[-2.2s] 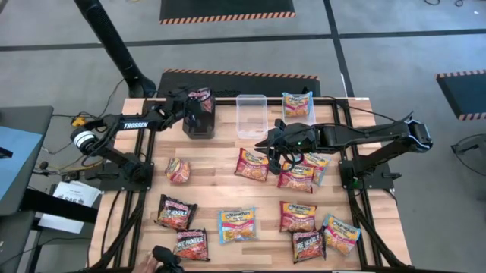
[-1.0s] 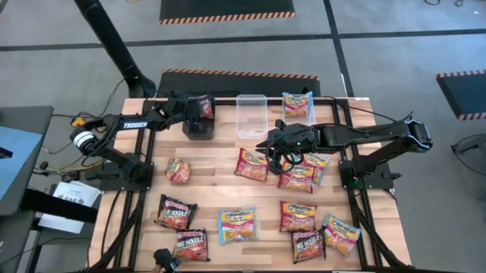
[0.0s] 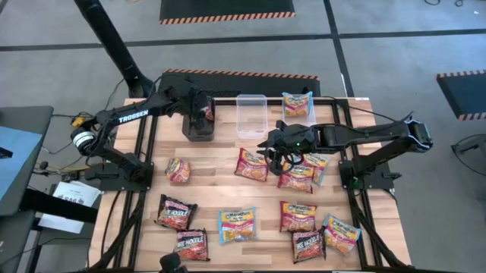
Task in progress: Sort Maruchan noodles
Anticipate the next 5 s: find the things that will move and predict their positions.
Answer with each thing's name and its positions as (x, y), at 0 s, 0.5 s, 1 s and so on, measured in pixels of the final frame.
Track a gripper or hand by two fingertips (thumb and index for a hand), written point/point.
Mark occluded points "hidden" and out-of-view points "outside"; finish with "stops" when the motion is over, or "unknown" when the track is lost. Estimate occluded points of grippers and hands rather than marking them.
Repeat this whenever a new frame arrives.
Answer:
robot's left gripper: (204, 108)/(206, 113) (210, 130)/(211, 135) (212, 150)/(212, 156) stops
robot's right gripper: (256, 153)/(258, 147) (258, 168)/(259, 158) (254, 175)/(255, 165) (271, 181)/(272, 173) (291, 207)/(292, 197) (295, 212)/(297, 201) (294, 214)/(296, 202) (293, 216)/(296, 205) (294, 217)/(296, 208) (294, 211)/(294, 210) (290, 203)/(290, 202)

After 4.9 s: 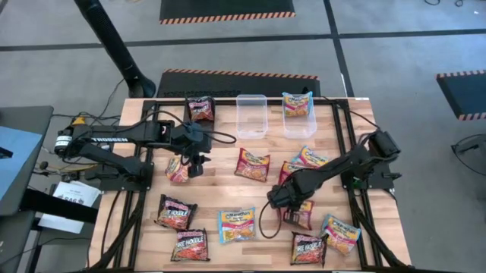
red Maruchan packet: (295, 213) (288, 199) (268, 165) (255, 130) (253, 96) (255, 70) (250, 76) (250, 93) (253, 98) (257, 101) (257, 103)
hand on the right: outside outside outside outside outside (301, 271)/(308, 265) (291, 268)/(295, 260) (279, 269)/(283, 260) (277, 269)/(280, 260) stops
robot's right gripper: (292, 205)/(292, 204) (283, 188)/(284, 188) (267, 159)/(267, 159) (255, 124)/(255, 124) (256, 88)/(256, 88) (261, 64)/(261, 64) (256, 71)/(256, 71) (253, 89)/(253, 89) (253, 100)/(253, 99) (255, 100)/(255, 96) (255, 95)/(255, 91)

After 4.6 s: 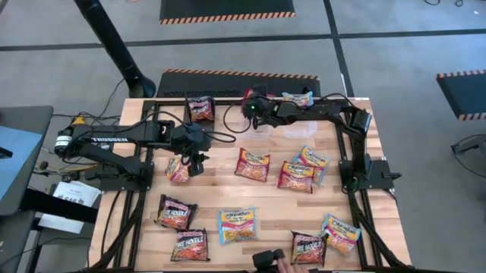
red Maruchan packet: (257, 102) (257, 103) (256, 103) (254, 102) (254, 102) (256, 102) (260, 104) (262, 104) (265, 105) stops
clear plastic bin: (257, 118) (258, 118) (259, 118) (259, 117) (259, 117) (262, 116) (263, 116) (265, 116) stops
hand on the right: (276, 269)/(279, 259) (272, 270)/(275, 261) (274, 270)/(277, 261) (282, 269)/(285, 259) (286, 267)/(289, 257) (281, 269)/(285, 260) (273, 269)/(276, 260) (276, 268)/(279, 258) (283, 267)/(286, 256) (283, 267)/(286, 257) (288, 267)/(291, 257)
robot's right gripper: (256, 99)/(256, 95) (255, 97)/(255, 92) (252, 109)/(252, 104) (259, 114)/(259, 109) (263, 107)/(263, 102) (260, 109)/(260, 104) (247, 112)/(248, 108) (248, 111)/(248, 107) (254, 111)/(255, 106) (257, 112)/(259, 108) (262, 111)/(264, 107)

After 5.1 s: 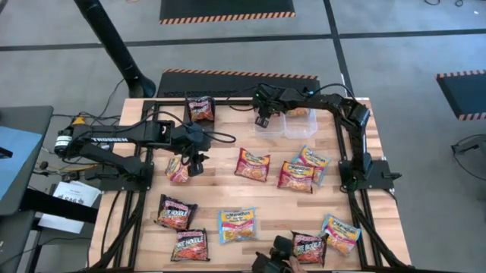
red Maruchan packet: (267, 104) (266, 105) (265, 105) (264, 106) (262, 108) (260, 112) (258, 112) (259, 113) (259, 113) (258, 110) (257, 108)
clear plastic bin: (269, 116) (268, 116) (266, 117) (264, 119) (260, 124) (258, 129) (257, 129) (258, 128) (258, 127) (258, 124) (257, 120)
robot's right gripper: (262, 111)/(264, 107) (257, 119)/(259, 115) (253, 122)/(254, 118) (247, 125)/(249, 121) (242, 133)/(243, 129) (243, 141)/(243, 137) (253, 137)/(253, 132) (270, 145)/(270, 140) (270, 156)/(270, 151) (267, 149)/(268, 144) (266, 141)/(266, 136)

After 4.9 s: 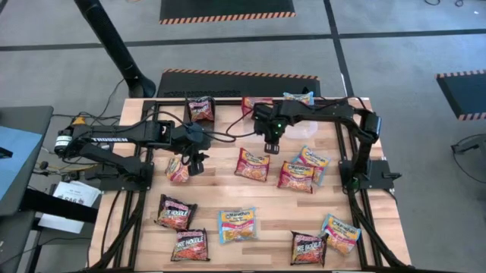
robot's left gripper: (208, 150)/(209, 156) (208, 150)/(209, 156) (208, 150)/(209, 156) (208, 150)/(209, 156) (204, 151)/(205, 157) (193, 160)/(195, 165) (192, 160)/(193, 165) (195, 158)/(196, 163) stops
robot's right gripper: (267, 142)/(268, 138) (266, 137)/(266, 132) (269, 144)/(269, 139) (274, 162)/(275, 157) (276, 174)/(276, 169) (271, 185)/(271, 176) (251, 200)/(249, 190) (244, 207)/(241, 198) (245, 216)/(241, 208) stops

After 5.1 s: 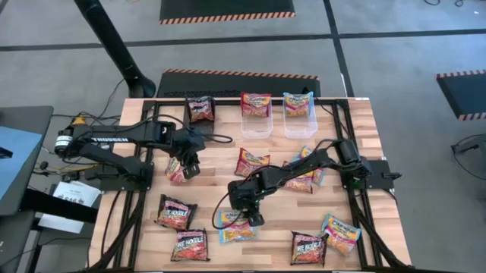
blue Maruchan packet: (237, 225) (238, 228) (238, 230) (244, 218) (250, 197) (256, 176) (267, 154) (283, 130) (298, 112) (303, 108) (301, 110)
robot's right gripper: (243, 219)/(240, 211) (244, 223)/(242, 215) (243, 219)/(243, 219) (248, 209)/(248, 209) (254, 191)/(254, 191) (263, 173)/(263, 173) (274, 154)/(274, 154) (288, 127)/(288, 127) (303, 104)/(303, 104) (306, 102)/(306, 102) (303, 106)/(303, 105)

